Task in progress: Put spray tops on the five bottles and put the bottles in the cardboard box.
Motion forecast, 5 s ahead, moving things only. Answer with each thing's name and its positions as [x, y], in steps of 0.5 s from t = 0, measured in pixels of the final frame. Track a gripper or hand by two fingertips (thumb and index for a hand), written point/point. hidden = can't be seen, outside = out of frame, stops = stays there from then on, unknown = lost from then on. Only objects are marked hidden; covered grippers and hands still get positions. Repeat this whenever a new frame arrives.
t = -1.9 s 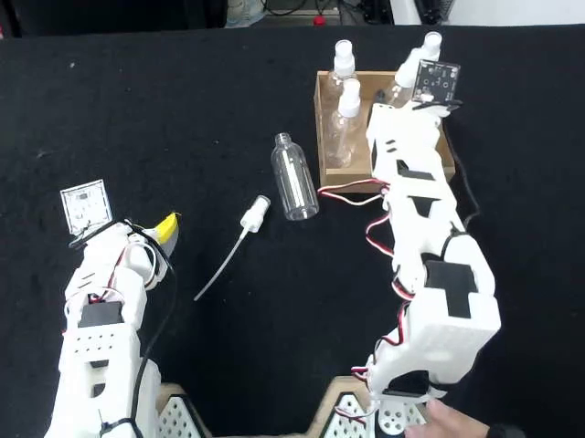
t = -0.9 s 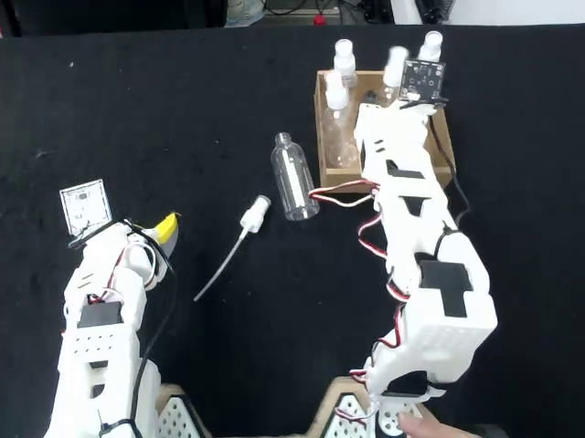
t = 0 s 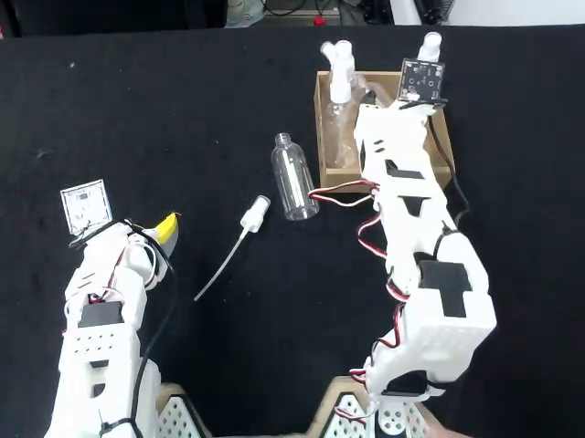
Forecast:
clear plastic bottle: [376, 103] [381, 109] [381, 109] [381, 109] [383, 107] [383, 107] [383, 108] [384, 107] [390, 106] [399, 105] [396, 130]
white spray top with tube: [355, 77] [355, 78] [355, 78] [355, 78] [354, 74] [352, 75] [353, 74] [354, 73] [355, 71] [360, 68] [362, 59]
right gripper: [370, 92]/[415, 99] [388, 102]/[426, 108] [394, 111]/[427, 114] [400, 120]/[428, 120] [392, 116]/[419, 114] [381, 120]/[406, 111] [376, 120]/[399, 107] [380, 119]/[402, 105] [388, 117]/[410, 105] [397, 114]/[420, 105] [411, 102]/[441, 97]
hand on the right: outside outside outside [489, 436]/[458, 411] [473, 436]/[431, 401] [453, 433]/[411, 397] [455, 433]/[417, 401] [484, 436]/[445, 417] outside outside outside

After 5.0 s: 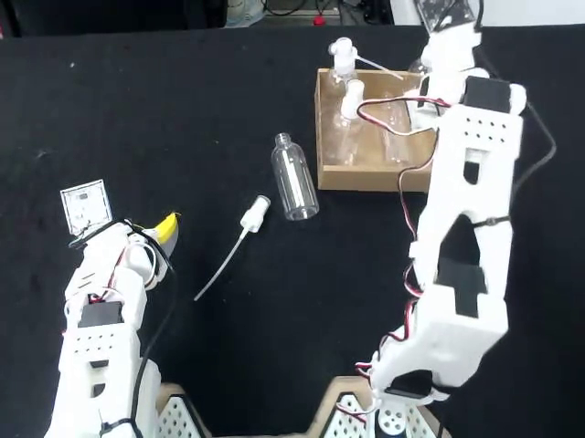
clear plastic bottle: [396, 130] [396, 130] [395, 130] [394, 130] [393, 130] [396, 128] [401, 125] [412, 114] [444, 113] [490, 193] [474, 240]
right gripper: [411, 102]/[441, 97] [399, 120]/[430, 116] [391, 124]/[423, 120] [383, 129]/[416, 124] [375, 133]/[409, 128] [380, 132]/[412, 126] [387, 128]/[417, 122] [399, 118]/[430, 112] [429, 114]/[463, 113] [475, 189]/[507, 195] [459, 233]/[493, 240]

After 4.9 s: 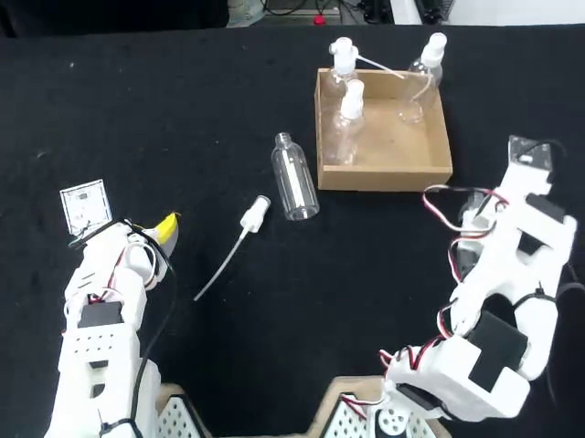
clear plastic bottle: [474, 237] [472, 249] [498, 257] stops
left gripper: [126, 222]/[175, 214] [126, 222]/[175, 214] [126, 222]/[175, 214] [128, 234]/[179, 230] [118, 235]/[170, 230] [109, 257]/[156, 253] [113, 271]/[152, 272] [113, 271]/[131, 273] stops
right gripper: [460, 232]/[492, 238] [458, 239]/[496, 247] [472, 228]/[514, 239] [464, 217]/[510, 229] [405, 256]/[452, 259] [372, 271]/[414, 268] [367, 277]/[403, 273] [367, 284]/[388, 277] [367, 284]/[388, 278] [365, 285]/[385, 279] [355, 289]/[374, 282]

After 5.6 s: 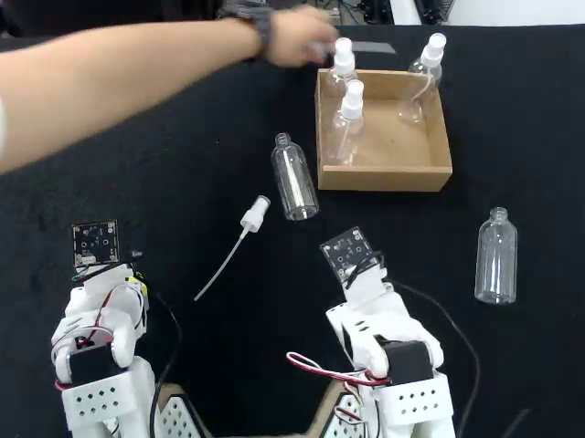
white spray top with tube: [346, 47] [300, 123] [254, 199] [218, 260] stops
right gripper: [343, 294]/[360, 285] [343, 294]/[360, 285] [343, 294]/[360, 285] [343, 294]/[360, 285] [347, 292]/[365, 283] [351, 290]/[368, 282] [352, 289]/[369, 281] [395, 267]/[429, 262] [449, 238]/[503, 238] [479, 236]/[528, 244] [496, 239]/[536, 255]

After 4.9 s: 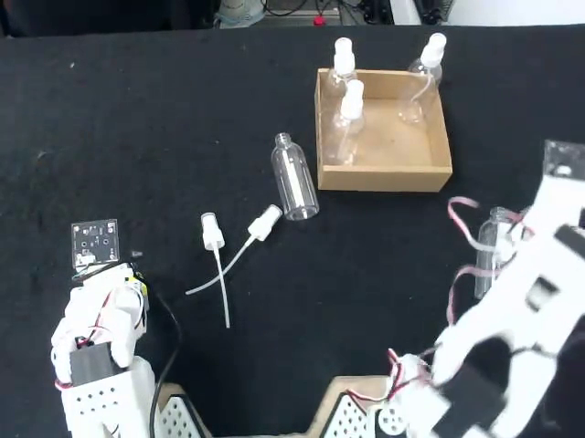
clear plastic bottle: [496, 257] [496, 257] hidden hidden hidden hidden hidden [373, 274] [363, 275] [358, 277] [355, 279]
right gripper: [499, 239]/[539, 255] [485, 243]/[525, 256] [478, 249]/[514, 260] [450, 259]/[483, 266] [391, 284]/[423, 278] [344, 298]/[376, 282] [351, 275]/[383, 261] [353, 274]/[385, 260] [339, 262]/[378, 247] [334, 276]/[374, 258] [329, 277]/[370, 258]

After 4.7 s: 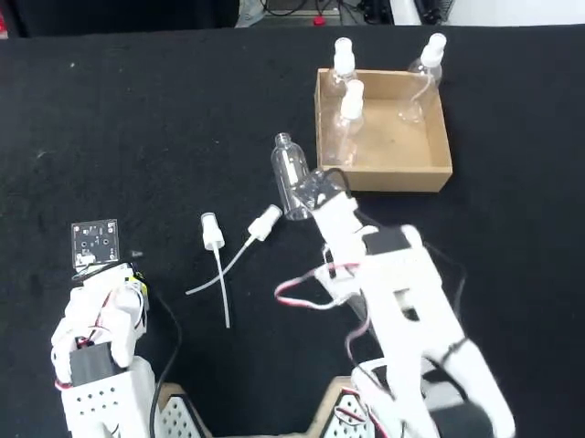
clear plastic bottle: [357, 278] [353, 280] [353, 280] [351, 280] [349, 282] [349, 268] [348, 255] [347, 241] [348, 243] stops
left gripper: [113, 271]/[131, 273] [113, 271]/[131, 273] [113, 271]/[131, 273] [113, 271]/[131, 273] [113, 271]/[131, 273] [113, 271]/[131, 273] [113, 271]/[131, 273] [113, 271]/[131, 273] [111, 265]/[130, 267] [104, 244]/[127, 245] [97, 223]/[149, 226]
right gripper: [333, 284]/[373, 265] [327, 273]/[367, 254] [332, 277]/[367, 258] [331, 280]/[361, 262] [330, 280]/[359, 263] [329, 263]/[362, 249] [329, 245]/[365, 235] [328, 228]/[367, 221] [328, 227]/[372, 218] stops

